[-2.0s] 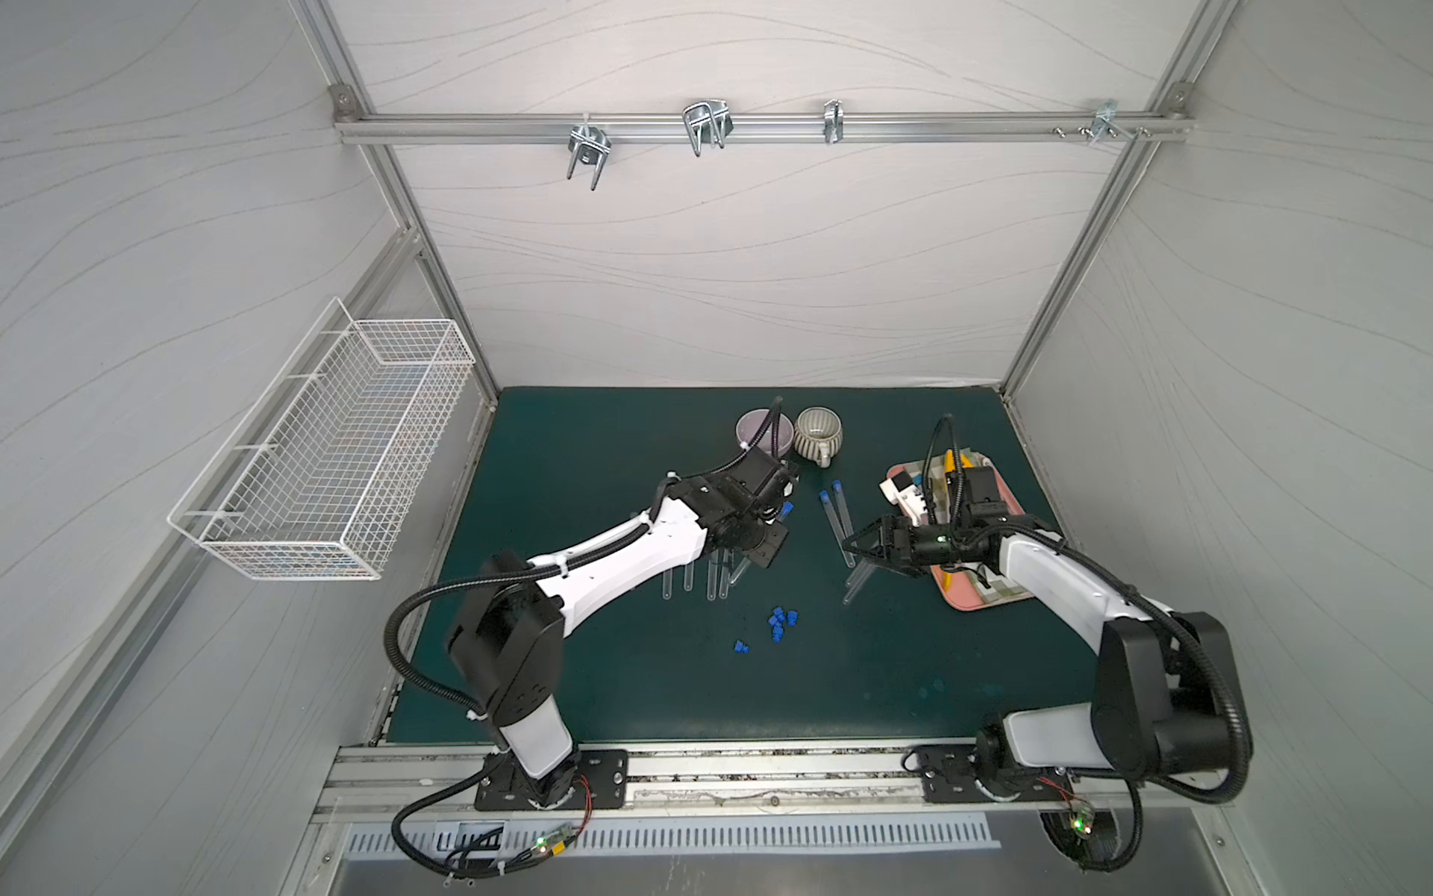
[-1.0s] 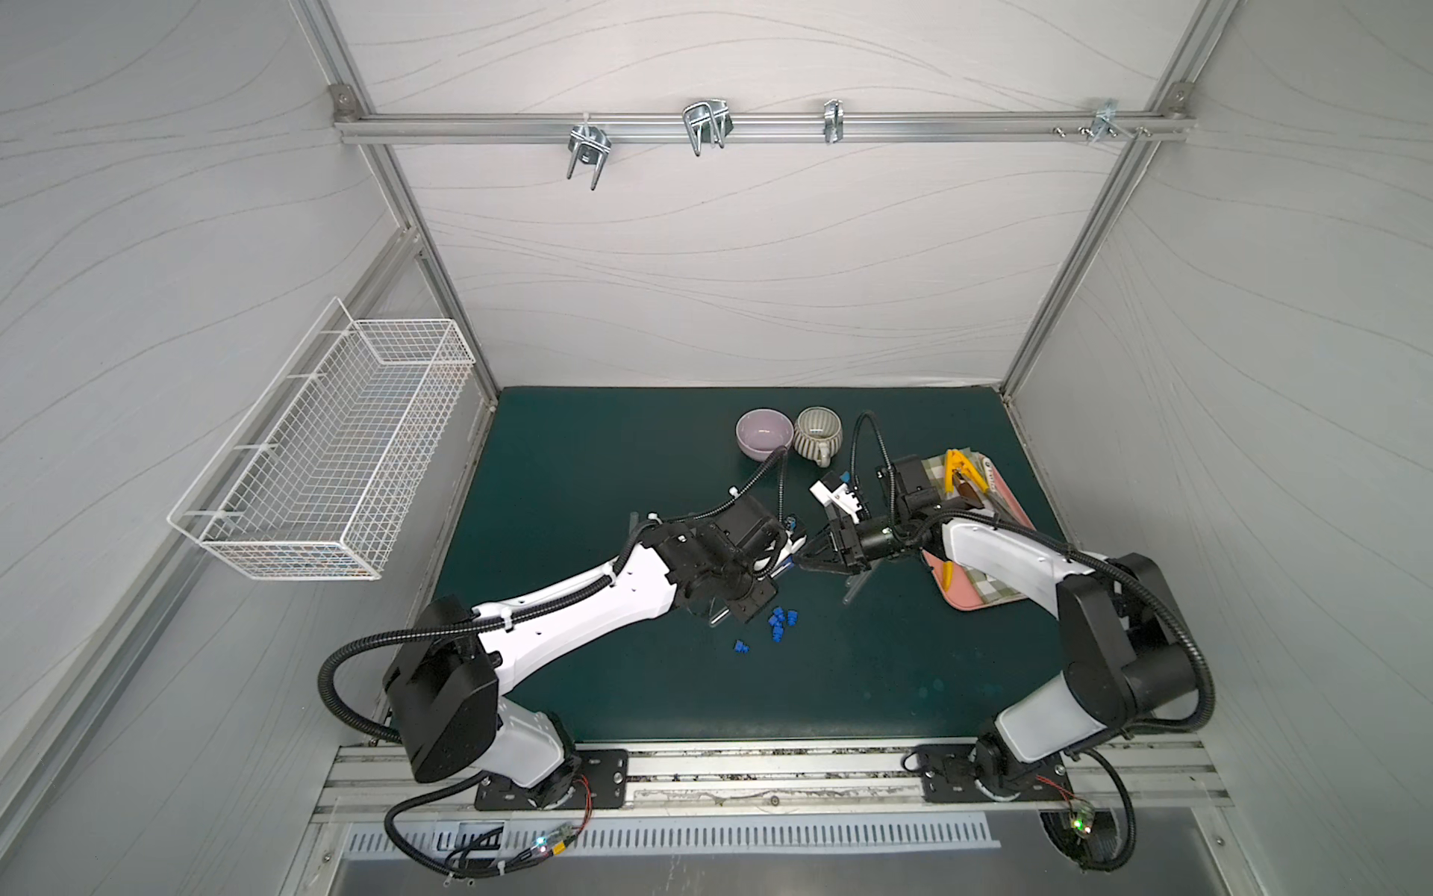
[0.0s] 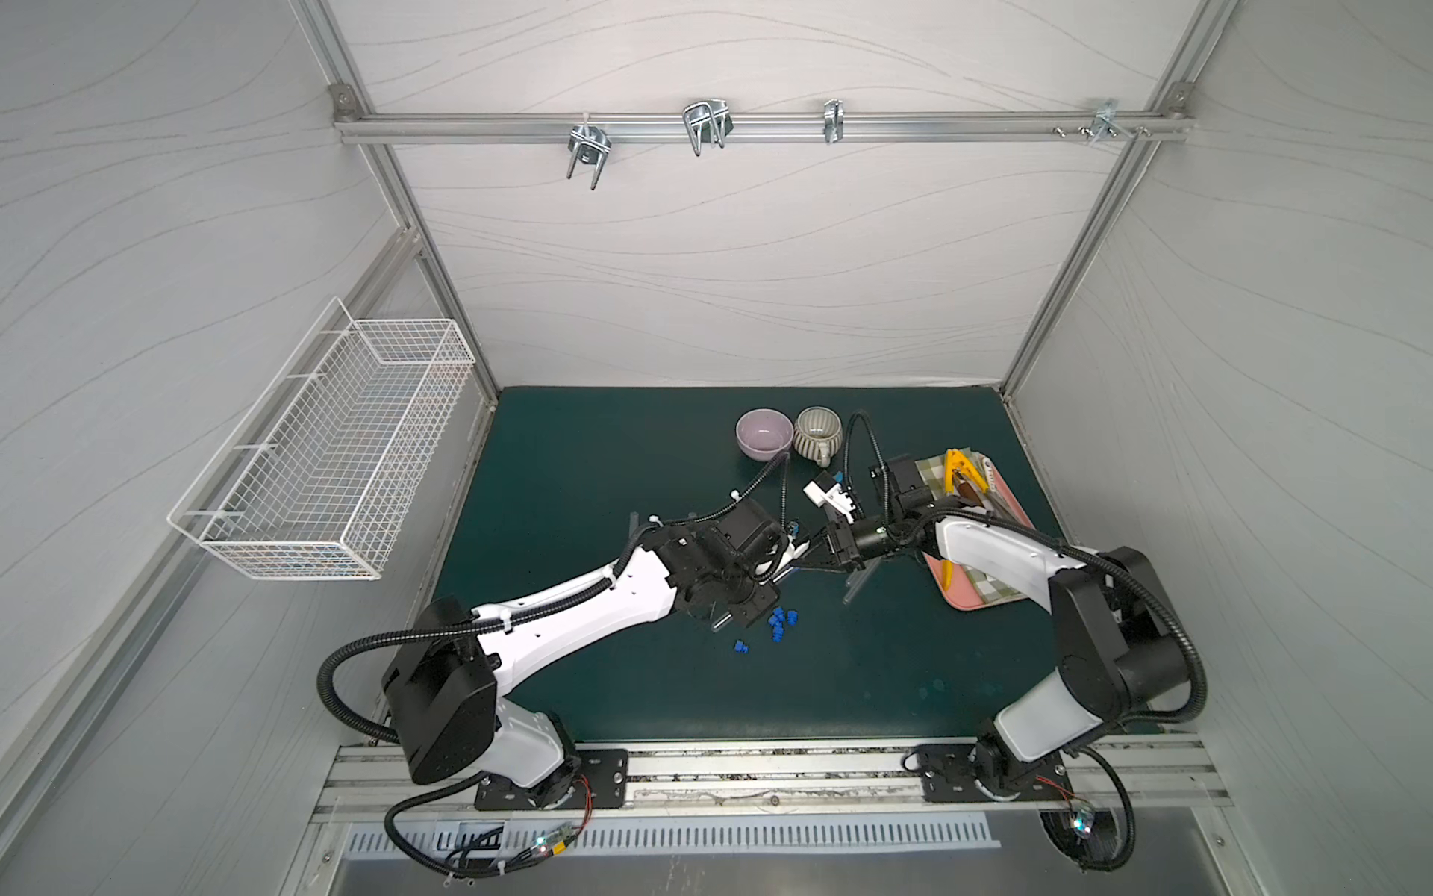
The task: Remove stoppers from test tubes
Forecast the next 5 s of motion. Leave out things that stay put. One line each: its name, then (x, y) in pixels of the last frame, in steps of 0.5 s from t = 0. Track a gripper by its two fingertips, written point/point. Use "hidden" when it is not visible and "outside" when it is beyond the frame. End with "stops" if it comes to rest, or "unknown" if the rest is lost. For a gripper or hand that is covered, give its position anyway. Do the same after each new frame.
clear test tube: (748, 598) (748, 598) (750, 598) (757, 591) (764, 585) (768, 585) (771, 585) (768, 585) (757, 587) (748, 578) (750, 554)
blue stopper: hidden hidden hidden hidden hidden hidden hidden hidden (824, 547) (827, 568) (819, 601)
left gripper: (775, 569)/(781, 576) (775, 569)/(781, 576) (777, 569)/(784, 576) (784, 564)/(790, 571) (790, 560)/(797, 567) (794, 560)/(801, 567) (798, 560)/(805, 567) (798, 559)/(805, 566) (795, 558)/(802, 564) (780, 548)/(788, 554) (759, 530)/(768, 534)
right gripper: (786, 562)/(790, 569) (786, 562)/(790, 569) (788, 562)/(790, 569) (797, 556)/(799, 562) (806, 551)/(808, 558) (809, 551)/(811, 558) (811, 551)/(814, 558) (816, 548)/(818, 555) (824, 542)/(826, 549) (827, 563)/(829, 570) (819, 597)/(821, 603)

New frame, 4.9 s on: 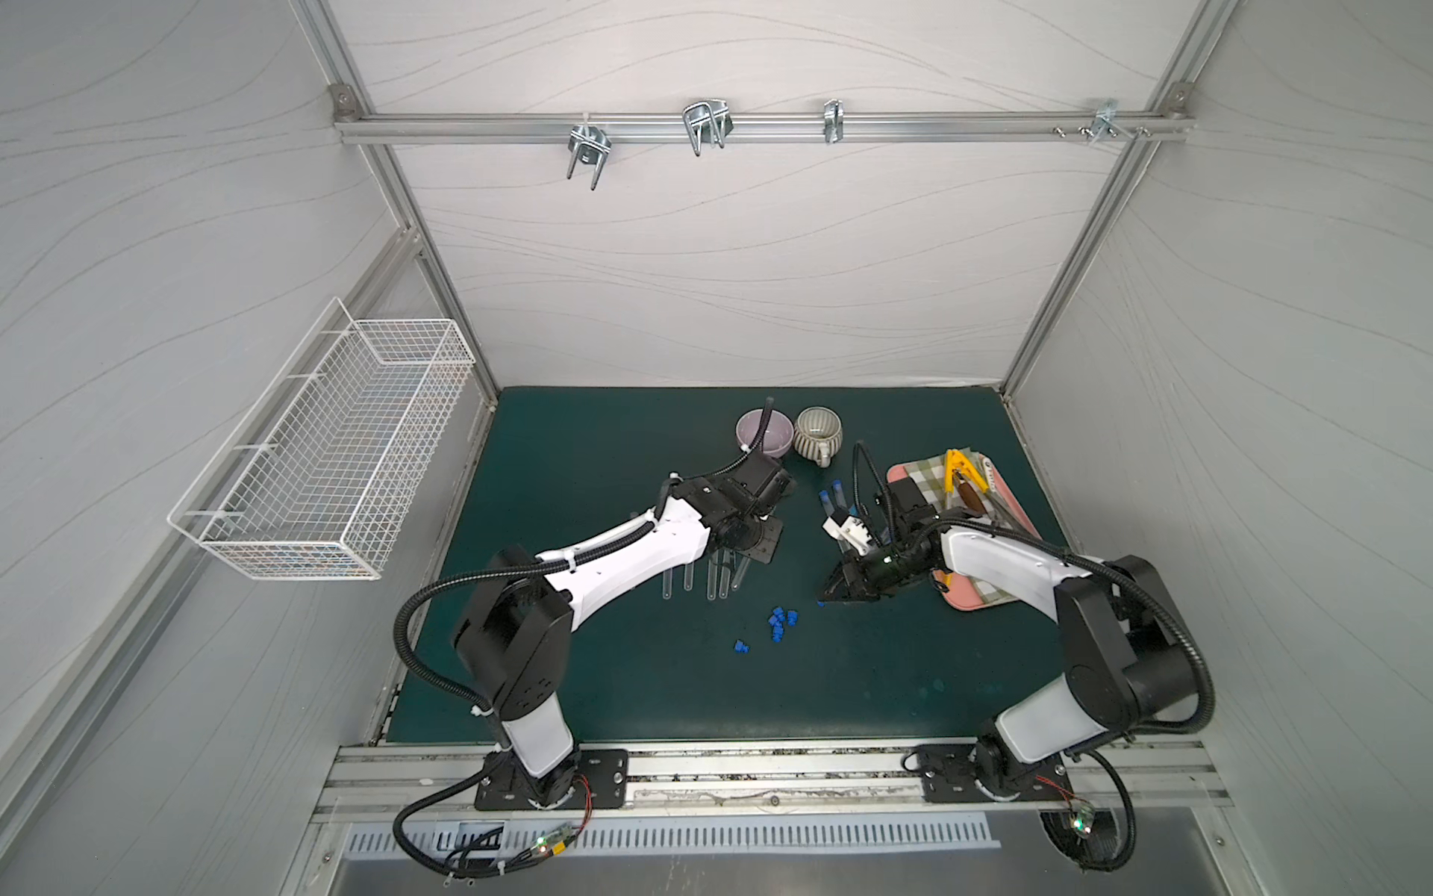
left gripper: (759, 526)/(768, 531) (757, 547)/(766, 549) (752, 558)/(761, 560) (751, 560)/(762, 562) (750, 562)/(764, 564) (749, 553)/(768, 556) (748, 544)/(773, 547) (757, 533)/(786, 535) (753, 541)/(780, 543) stops
right gripper: (820, 594)/(822, 600) (815, 609)/(817, 616) (806, 616)/(808, 623) (804, 615)/(807, 623) (802, 614)/(806, 623) (804, 606)/(809, 616) (806, 598)/(813, 609) (831, 556)/(837, 567) (827, 526)/(836, 537) stops

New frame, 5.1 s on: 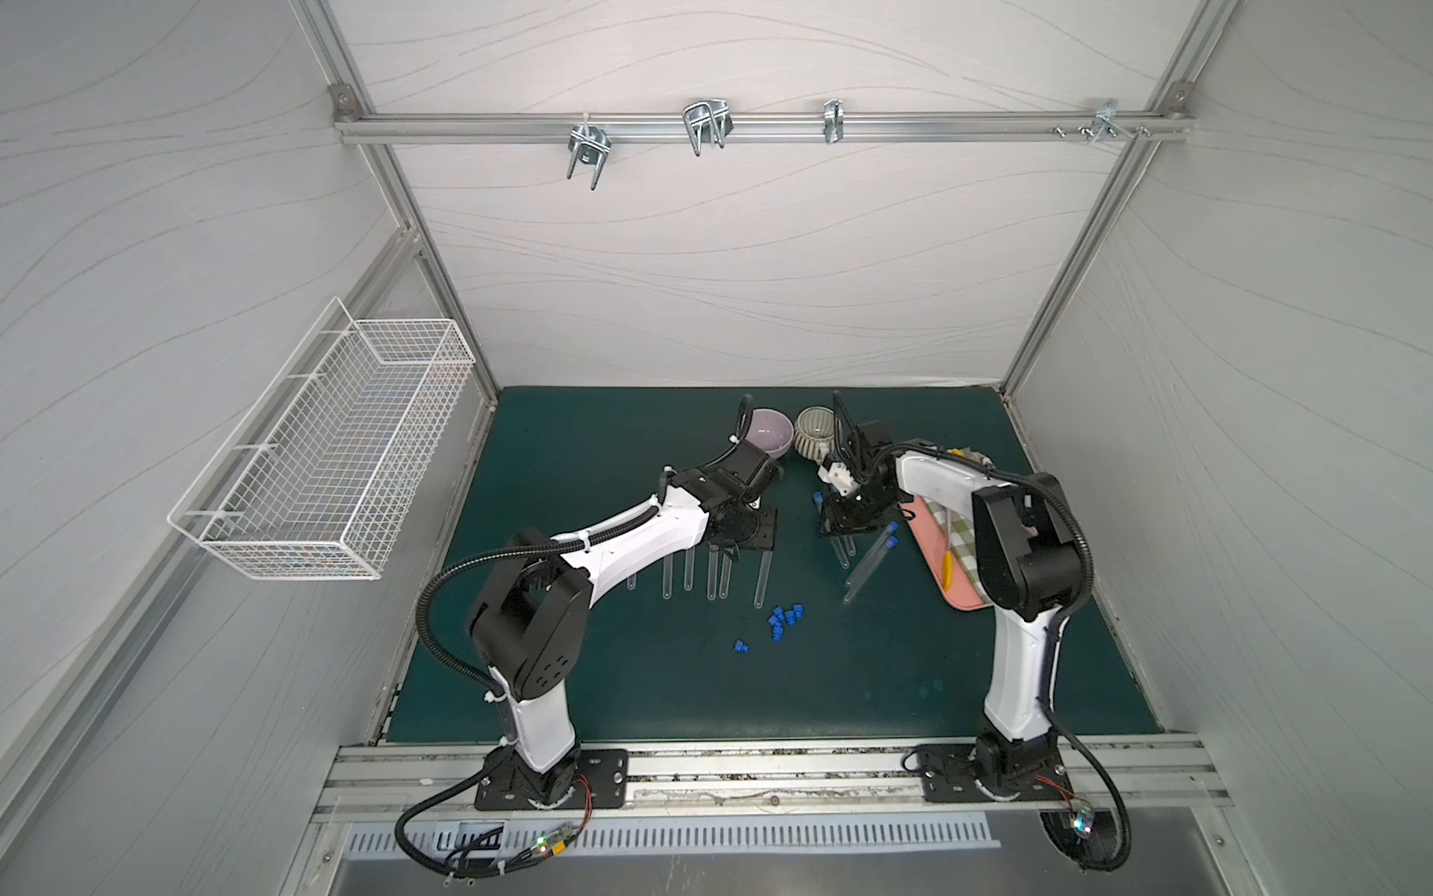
clear test tube: (833, 535) (810, 537) (786, 539) (789, 540) (786, 540) (785, 540) (790, 539) (790, 537) (789, 537) (780, 553) (765, 580)
left gripper: (746, 549)/(775, 551) (758, 541)/(787, 543) (770, 533)/(799, 535) (778, 538)/(807, 540) (781, 538)/(811, 540) (782, 540)/(811, 542) (784, 541)/(811, 544) (785, 537)/(811, 541) (785, 535)/(803, 540) (782, 545)/(794, 550) (780, 560)/(789, 566)
right gripper: (820, 529)/(831, 538) (827, 533)/(836, 544) (834, 537)/(841, 550) (837, 545)/(844, 556) (842, 542)/(849, 556) (842, 542)/(849, 556) (842, 542)/(849, 555) (844, 539)/(850, 552) (850, 535)/(855, 548) (840, 537)/(845, 551) (819, 543)/(823, 558)

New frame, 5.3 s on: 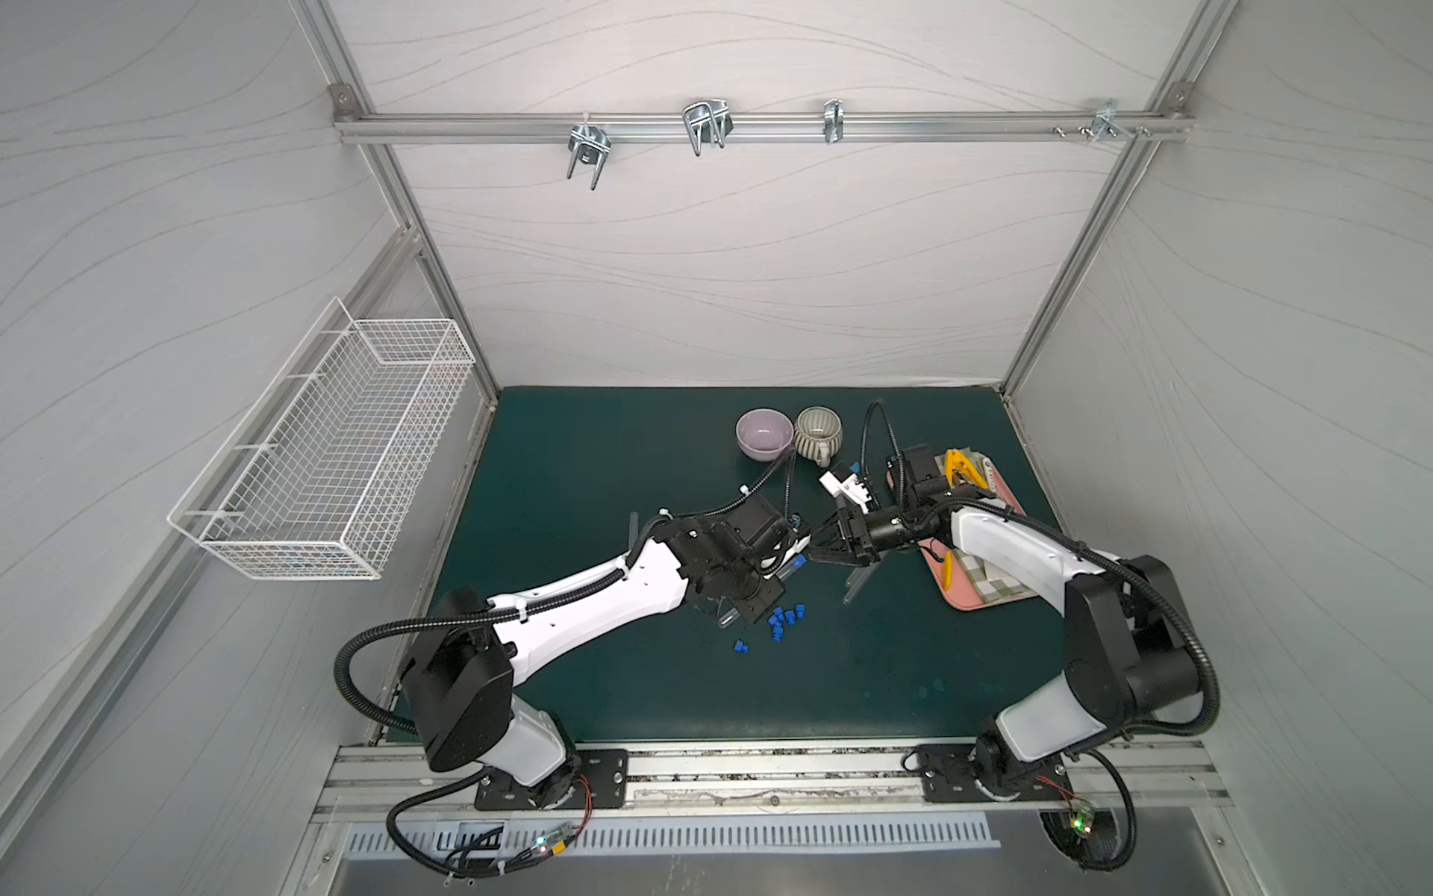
blue stopper: (797, 562) hidden hidden hidden hidden hidden hidden hidden hidden hidden (820, 540)

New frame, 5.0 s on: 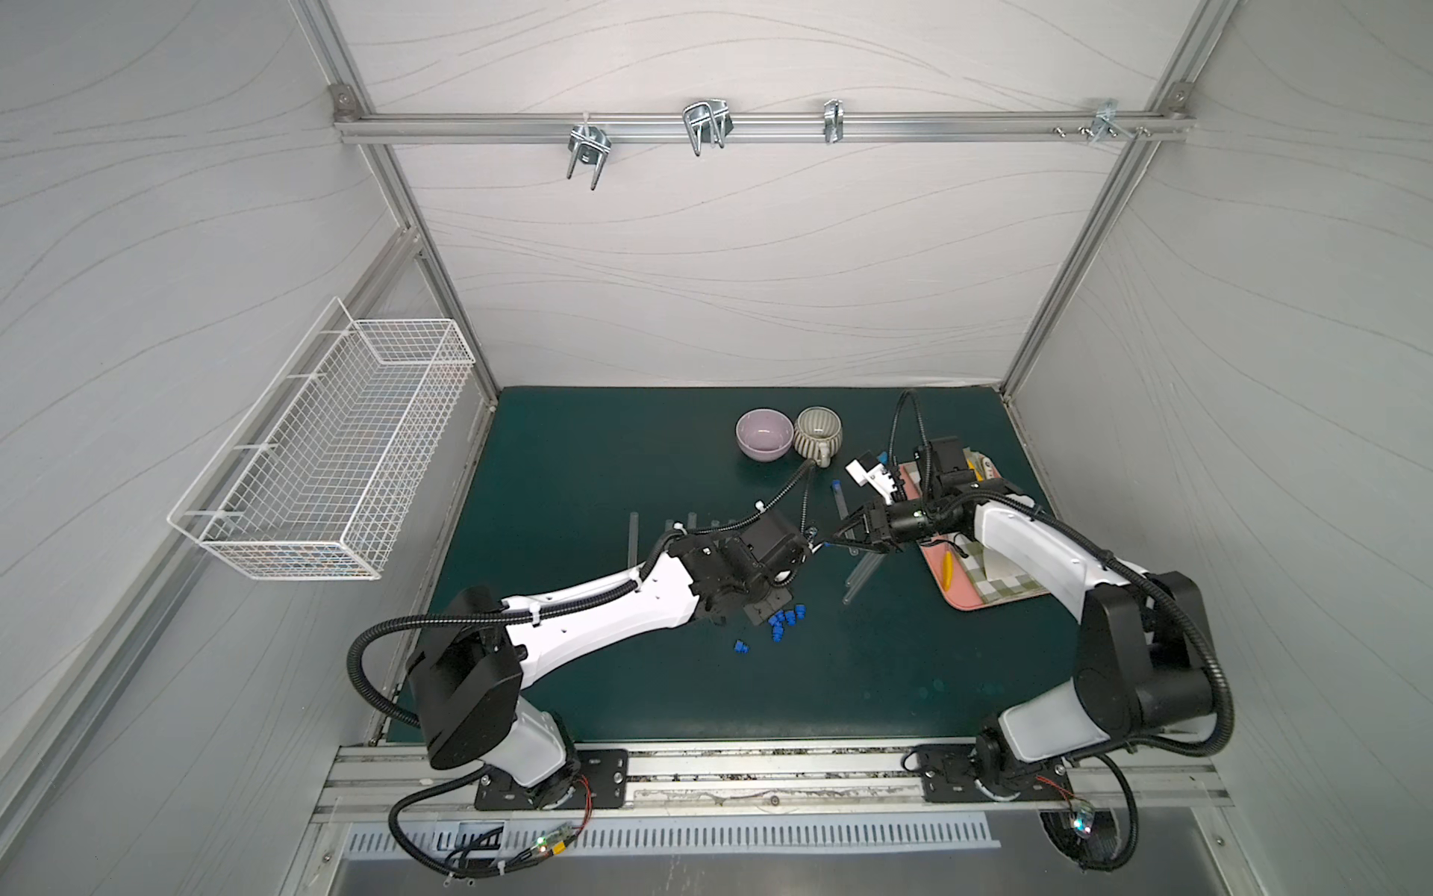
clear test tube: (764, 580) (746, 578) (694, 553) (671, 544) (653, 540) (652, 548) stops
blue stopper: (820, 540) (835, 535) (817, 587) (817, 604) stops
left gripper: (799, 551)/(806, 558) (786, 547)/(793, 553) (696, 531)/(705, 533) (669, 531)/(678, 533) (649, 533)/(658, 535) (648, 542)/(658, 544) (642, 546)/(666, 548) (660, 529)/(689, 531) (738, 519)/(767, 521) (806, 527)/(835, 530) (836, 538)/(864, 540)
right gripper: (820, 535)/(822, 542) (835, 531)/(837, 538) (817, 582)/(820, 589) (816, 599)/(821, 605) (814, 610)/(821, 615) (810, 604)/(816, 612) (818, 578)/(824, 589) (831, 556)/(838, 567) (868, 533)/(875, 546) (898, 521)/(906, 535) (912, 524)/(921, 537)

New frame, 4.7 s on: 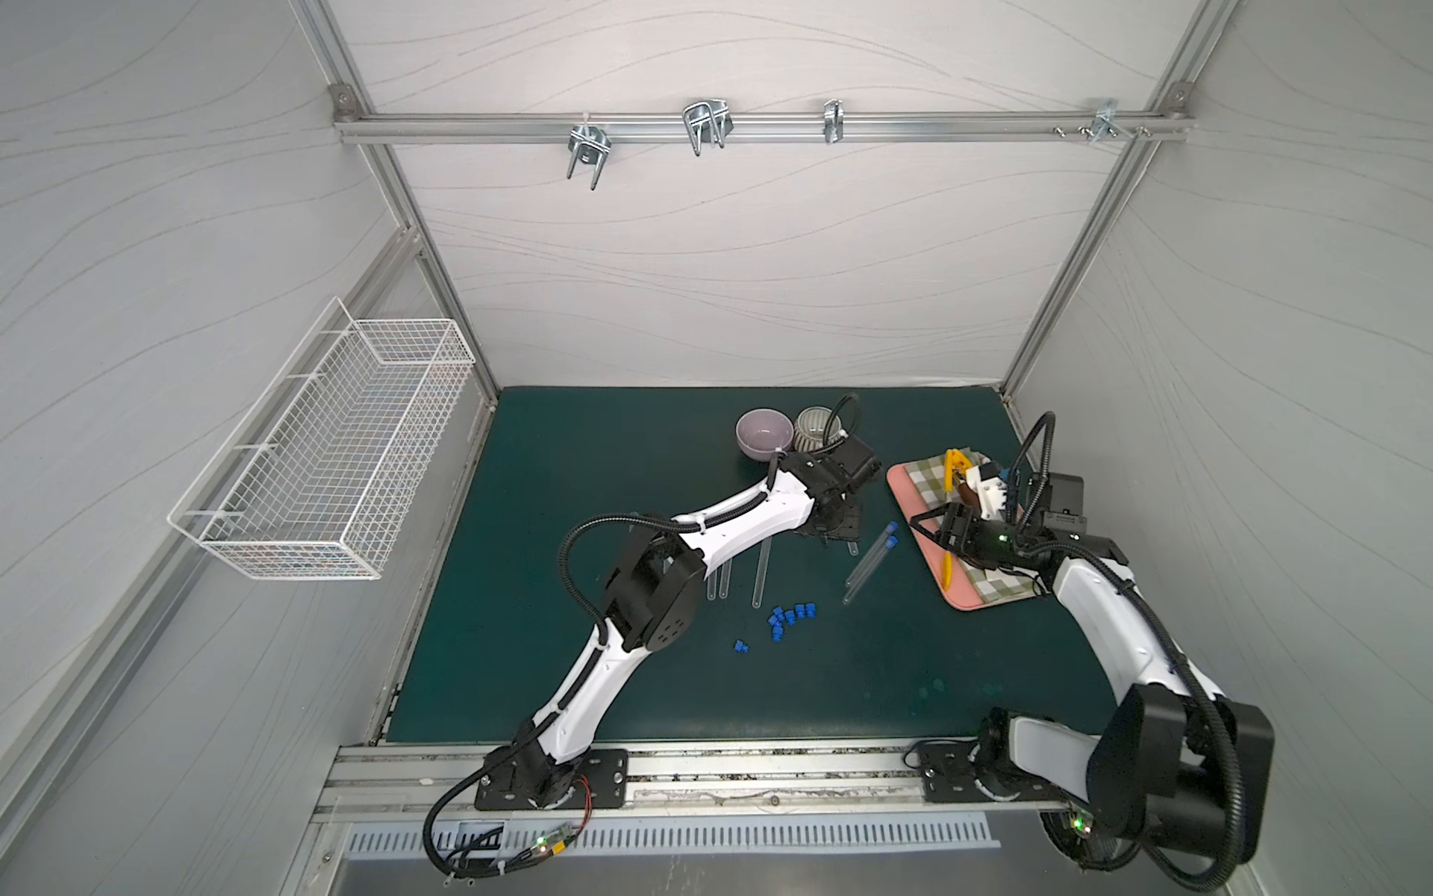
clear test tube: (846, 522) (846, 522) (846, 522) (840, 523) (814, 534) (802, 546) (800, 543) (798, 541) (791, 530) (768, 540) (732, 576)
blue stopper: hidden hidden hidden hidden hidden hidden hidden hidden hidden (798, 499) (768, 533)
left gripper: (828, 535)/(858, 538) (842, 540)/(869, 542) (844, 544)/(869, 549) (835, 540)/(860, 549) (807, 545)/(827, 556) (793, 555)/(813, 563) (796, 540)/(811, 547) (796, 534)/(808, 539) (794, 515)/(804, 521) (780, 514)/(789, 520) (750, 547)/(759, 553)
right gripper: (907, 520)/(916, 533) (916, 526)/(925, 540) (920, 522)/(927, 535) (920, 522)/(927, 535) (920, 522)/(927, 535) (920, 522)/(927, 535) (920, 522)/(927, 535) (917, 523)/(924, 537) (911, 524)/(918, 538) (884, 529)/(890, 543) (833, 540)/(840, 553)

